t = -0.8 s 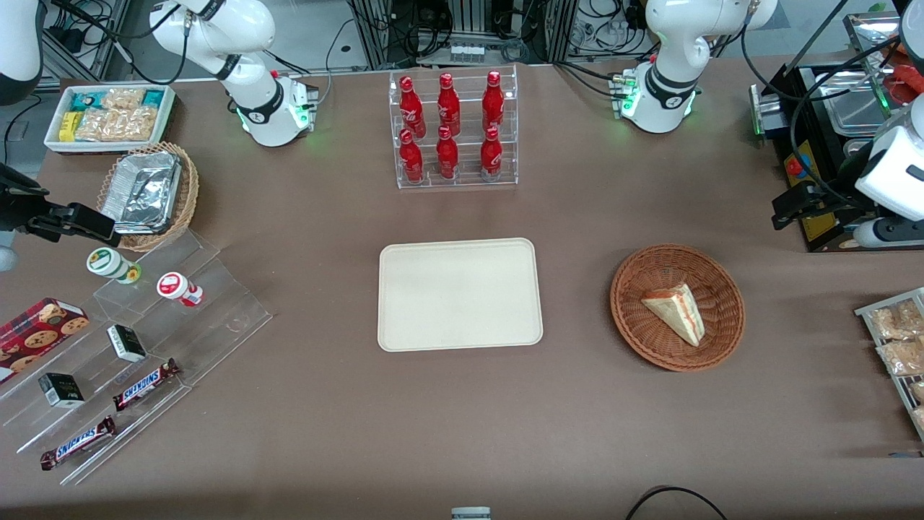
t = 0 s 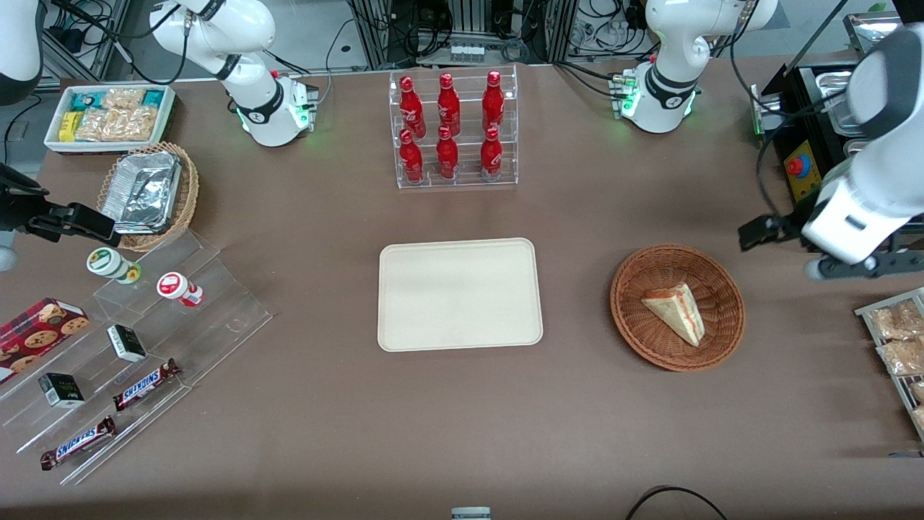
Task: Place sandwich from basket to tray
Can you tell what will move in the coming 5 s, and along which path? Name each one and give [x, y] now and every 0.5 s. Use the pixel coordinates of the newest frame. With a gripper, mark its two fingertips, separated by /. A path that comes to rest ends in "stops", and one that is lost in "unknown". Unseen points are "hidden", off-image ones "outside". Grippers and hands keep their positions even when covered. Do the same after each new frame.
triangular sandwich: [677, 311] [677, 311] [677, 313] [678, 316] [678, 317] [687, 312] [640, 305] [558, 306] [501, 303] [469, 293] [462, 286]
gripper: [745, 245]/[800, 240] [694, 289]/[737, 275] [673, 306]/[709, 288] [664, 311]/[695, 291] [666, 309]/[690, 295] [683, 308]/[693, 302] [652, 293]/[659, 290] [553, 285]/[560, 283] [490, 290]/[497, 290] [466, 278]/[473, 279] [458, 274]/[471, 275]

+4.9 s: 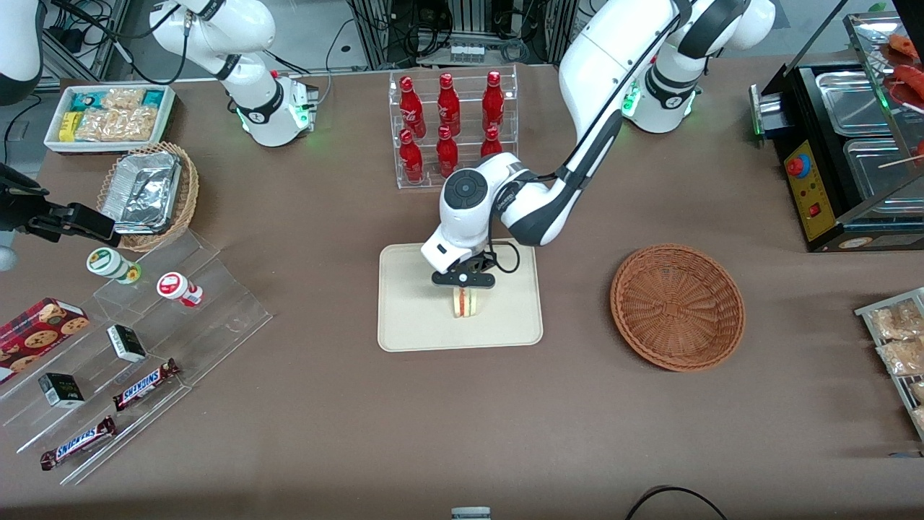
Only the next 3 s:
gripper: [461, 274]/[469, 274] [442, 278]/[477, 279] [480, 275]/[527, 268] [577, 266]/[628, 253] [676, 253]/[731, 241] [742, 225]/[800, 222] [768, 203]/[827, 201]

